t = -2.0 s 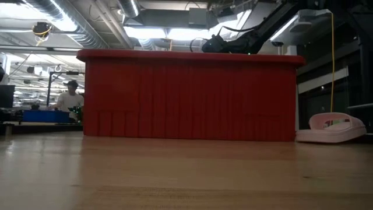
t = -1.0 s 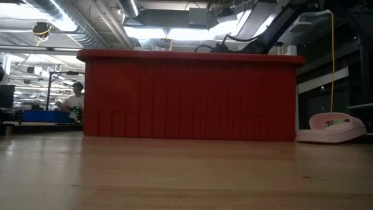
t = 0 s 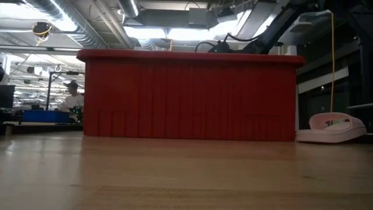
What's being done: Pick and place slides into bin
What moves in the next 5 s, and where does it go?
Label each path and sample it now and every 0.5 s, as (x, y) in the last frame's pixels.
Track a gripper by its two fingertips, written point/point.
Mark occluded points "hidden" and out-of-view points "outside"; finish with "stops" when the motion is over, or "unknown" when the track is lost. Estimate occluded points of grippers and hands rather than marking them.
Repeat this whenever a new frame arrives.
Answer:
robot's right gripper: (210, 100)/(210, 100) (208, 103)/(209, 103) (209, 104)/(210, 104) (208, 104)/(211, 104) (207, 104)/(211, 104) (204, 105)/(211, 105) (204, 109)/(211, 109) (205, 104)/(212, 103) (207, 89)/(210, 88) (191, 35)/(191, 35) (213, 3)/(213, 3)

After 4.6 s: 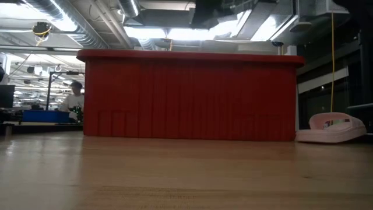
robot's right gripper: (192, 25)/(192, 25) (221, 2)/(221, 2) (248, 17)/(248, 17) (291, 19)/(291, 19) (323, 38)/(323, 38) (343, 78)/(343, 78) (344, 81)/(346, 80) (336, 87)/(343, 85) (336, 93)/(343, 89) (331, 99)/(338, 94) (337, 104)/(344, 99)

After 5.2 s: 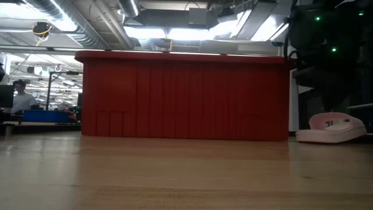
pink slide sandal: (331, 129) (331, 129) (331, 129) (332, 129) (332, 129) (332, 128) (333, 127) (329, 117) (291, 80) (234, 32) (190, 8)
robot's right gripper: (330, 105)/(338, 101) (312, 107)/(319, 106) (314, 122)/(319, 119) (315, 135)/(320, 129) (313, 138)/(318, 132) (317, 135)/(318, 135) (316, 128)/(317, 127) (307, 100)/(308, 100) (266, 9)/(266, 10) outside outside

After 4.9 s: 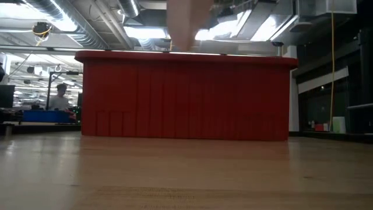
pink slide sandal: (188, 9) (199, 4) (215, 3) (225, 4) (215, 14) (221, 26) (227, 40) (234, 51) (232, 76) hidden hidden
robot's right gripper: outside outside outside outside outside (222, 5)/(222, 5) (233, 16)/(233, 15) (241, 27)/(241, 27) (237, 48)/(237, 48) (233, 66)/(233, 65) (231, 72)/(230, 72)

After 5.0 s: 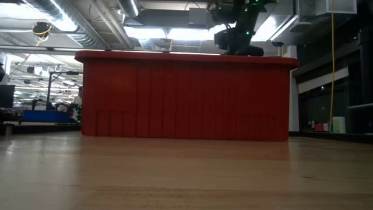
robot's right gripper: (231, 72)/(230, 72) (228, 73)/(228, 72) (227, 85)/(227, 85) (227, 89)/(227, 89) (229, 90)/(229, 90) (234, 104)/(233, 104) (231, 105)/(231, 105) (230, 105)/(229, 104) (236, 106)/(235, 104) (229, 90)/(229, 89) (213, 41)/(213, 42)

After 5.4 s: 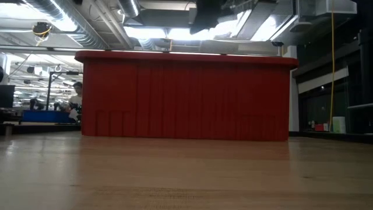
robot's left gripper: outside outside (94, 10)/(94, 10) (100, 22)/(100, 22) (100, 31)/(100, 31) (98, 25)/(98, 25) (95, 21)/(94, 21) (93, 13)/(93, 13) stops
robot's right gripper: (192, 32)/(192, 32) (175, 20)/(175, 20) outside outside outside outside outside outside outside outside outside

